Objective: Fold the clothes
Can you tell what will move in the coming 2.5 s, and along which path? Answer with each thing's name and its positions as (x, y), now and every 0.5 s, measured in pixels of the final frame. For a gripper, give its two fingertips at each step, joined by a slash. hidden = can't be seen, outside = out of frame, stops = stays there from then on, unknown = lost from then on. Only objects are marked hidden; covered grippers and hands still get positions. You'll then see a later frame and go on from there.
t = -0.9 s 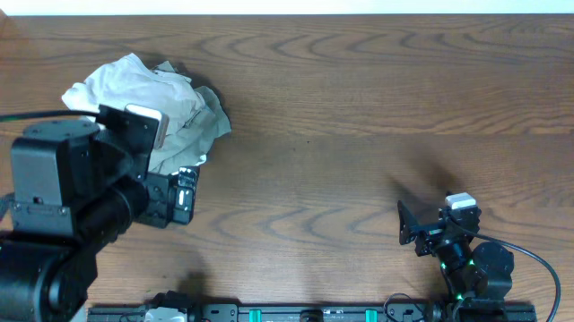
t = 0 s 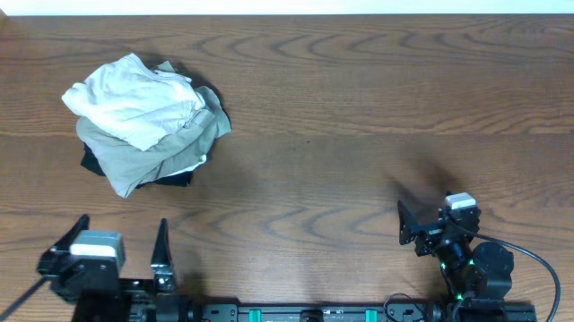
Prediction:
robot's left gripper: (92, 212)/(165, 216) (125, 179)/(185, 182) (143, 167)/(198, 172) (155, 171)/(206, 177) (161, 177)/(210, 184) (161, 177)/(210, 184)

